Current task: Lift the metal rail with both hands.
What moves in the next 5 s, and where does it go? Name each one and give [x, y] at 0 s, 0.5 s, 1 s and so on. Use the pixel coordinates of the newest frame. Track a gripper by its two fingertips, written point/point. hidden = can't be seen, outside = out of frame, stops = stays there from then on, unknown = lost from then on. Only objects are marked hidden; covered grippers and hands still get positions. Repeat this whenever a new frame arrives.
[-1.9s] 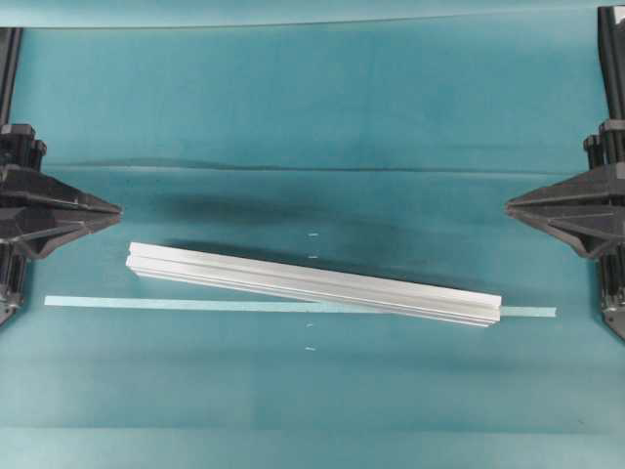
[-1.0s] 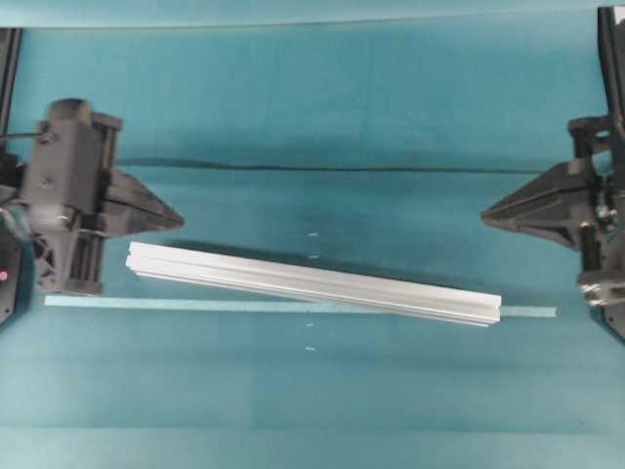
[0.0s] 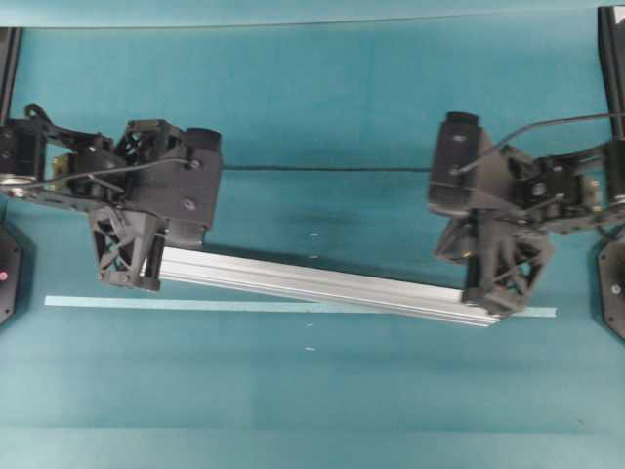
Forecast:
silver metal rail: [313, 283] [313, 283] [313, 283] [313, 283] [313, 283] [313, 283] [313, 283] [313, 285] [313, 285] [314, 279] [315, 263]
robot's left gripper: [212, 228]/[212, 229] [222, 199]/[206, 270] [224, 211]/[208, 276] [223, 225]/[207, 287] [218, 227]/[203, 289] [223, 231]/[208, 291] [217, 236]/[205, 295] [215, 239]/[205, 292] [215, 259]/[210, 280] [216, 259]/[211, 280] [204, 244]/[199, 267]
robot's right gripper: [434, 262]/[436, 249] [425, 307]/[435, 239] [432, 323]/[441, 257] [428, 331]/[437, 267] [427, 332]/[435, 268] [431, 333]/[439, 271] [426, 335]/[435, 274] [426, 334]/[435, 275] [425, 322]/[429, 295] [425, 322]/[428, 295] [432, 310]/[437, 282]

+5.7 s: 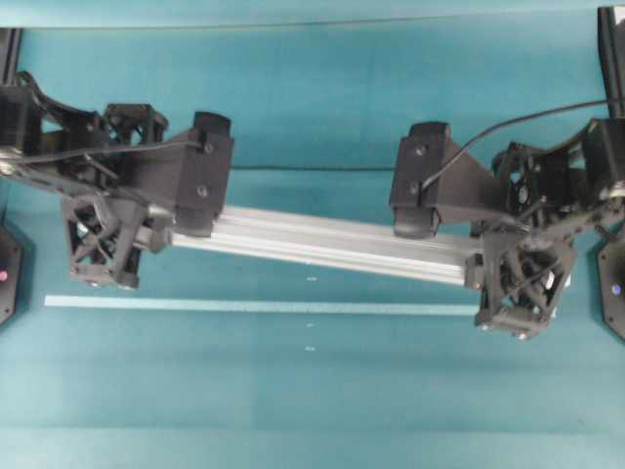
silver metal rail: [316, 240] [315, 219] [313, 198] [310, 175] [309, 159] [316, 186] [316, 224] [310, 245] [310, 261] [311, 276] [310, 280]
robot's left gripper: [189, 207]/[184, 236] [185, 221]/[182, 251] [174, 204]/[171, 237] [148, 165]/[145, 203] [149, 155]/[146, 193] [171, 178]/[168, 214] [190, 211]/[188, 240] [195, 233]/[193, 259] [201, 251]/[199, 275] [202, 260]/[201, 282] [205, 263]/[203, 286]
robot's right gripper: [463, 288]/[466, 254] [468, 254]/[468, 219] [488, 229]/[487, 191] [491, 179]/[490, 134] [493, 181]/[492, 136] [482, 217]/[481, 178] [452, 249]/[452, 215] [434, 275]/[434, 245] [426, 296]/[425, 268] [425, 301]/[425, 274] [422, 305]/[422, 279]

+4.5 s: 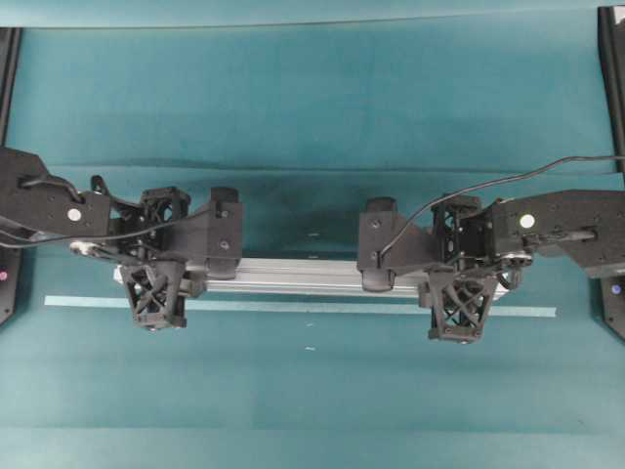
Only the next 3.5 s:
robot's left gripper: [202, 260]/[201, 282] [205, 263]/[203, 286] [205, 268]/[204, 289] [209, 268]/[208, 290] [216, 270]/[215, 291] [215, 251]/[215, 308] [206, 243]/[204, 302] [167, 217]/[165, 283]
robot's right gripper: [425, 301]/[425, 274] [422, 305]/[422, 279] [420, 307]/[420, 281] [420, 306]/[420, 281] [419, 306]/[419, 281] [423, 327]/[423, 265] [416, 322]/[416, 258] [410, 288]/[412, 217]

